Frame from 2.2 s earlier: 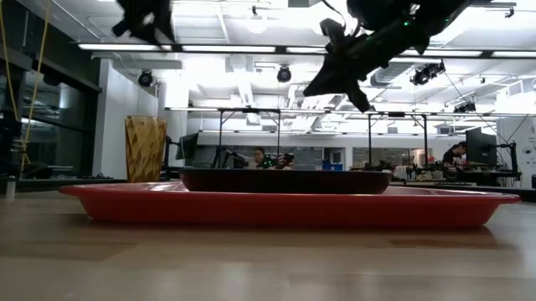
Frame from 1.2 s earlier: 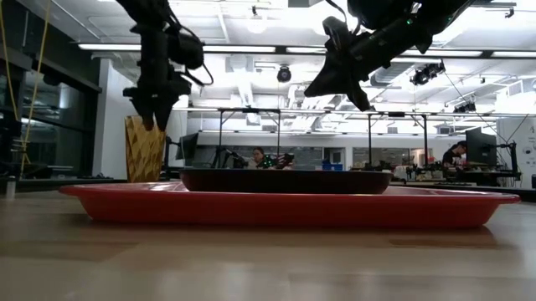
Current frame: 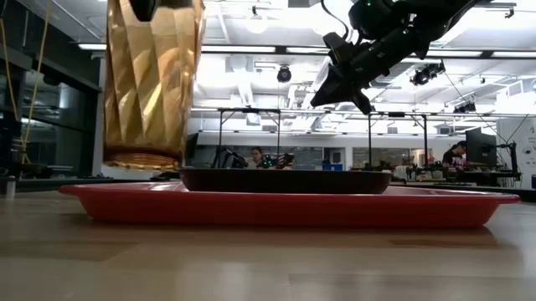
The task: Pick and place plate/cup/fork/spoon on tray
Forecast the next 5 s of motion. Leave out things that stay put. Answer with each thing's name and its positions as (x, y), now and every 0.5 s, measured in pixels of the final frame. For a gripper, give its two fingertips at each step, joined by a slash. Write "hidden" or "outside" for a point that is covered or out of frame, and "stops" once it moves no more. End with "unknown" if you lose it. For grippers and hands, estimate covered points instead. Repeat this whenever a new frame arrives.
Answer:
gold faceted cup: (152, 74) (154, 90) (157, 105) (157, 113) stops
robot's left gripper: (145, 24)/(145, 24) (149, 41)/(149, 41) (153, 49)/(153, 49) (143, 63)/(143, 62) (139, 62)/(129, 51) (157, 15)/outside outside outside outside (167, 4)/(167, 4) (136, 7)/(136, 7)
robot's right gripper: (311, 104)/(311, 104) (311, 104)/(311, 104) (310, 103)/(310, 103) (309, 102)/(309, 102) (309, 101)/(309, 101) (308, 100)/(308, 100) (307, 98)/(307, 98) (305, 93)/(305, 93) (293, 61)/(293, 61) stops

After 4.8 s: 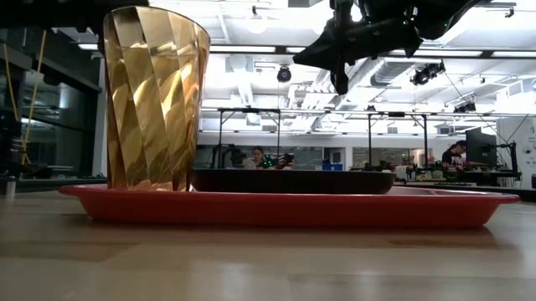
robot's left gripper: (150, 6)/(150, 6) (129, 14)/(129, 14) (119, 12)/(119, 12) (129, 63)/(129, 63) stops
robot's right gripper: (293, 60)/(293, 60) (293, 60)/(293, 60) (292, 55)/(292, 55) (292, 50)/(292, 50) (346, 30)/(346, 30) (396, 28)/(396, 28) (414, 59)/(414, 59) (416, 90)/(416, 90) stops

